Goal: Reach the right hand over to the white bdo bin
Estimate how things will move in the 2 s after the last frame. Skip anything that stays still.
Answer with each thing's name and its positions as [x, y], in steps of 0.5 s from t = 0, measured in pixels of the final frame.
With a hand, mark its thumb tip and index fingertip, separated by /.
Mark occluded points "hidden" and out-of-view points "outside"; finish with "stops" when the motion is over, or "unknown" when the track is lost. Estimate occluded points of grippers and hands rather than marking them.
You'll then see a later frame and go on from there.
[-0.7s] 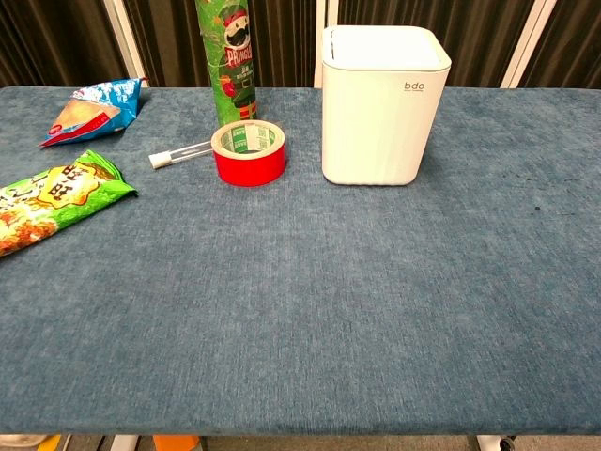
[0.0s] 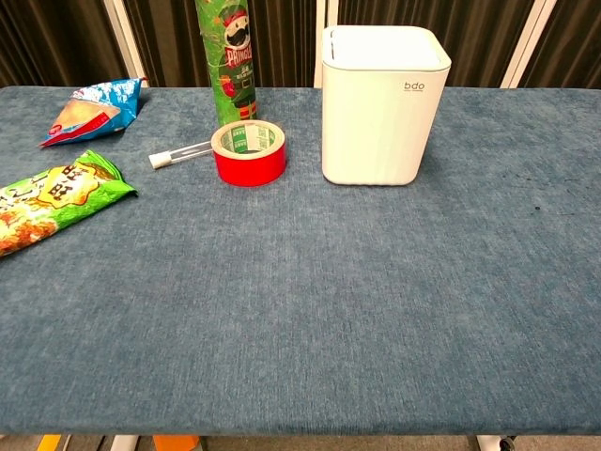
white bdo bin: [380, 104] [367, 103] [358, 100] [353, 93] [352, 89]
right robot hand: outside [447, 103]/[400, 58] [434, 101]/[391, 57] [442, 77]/[404, 26] outside

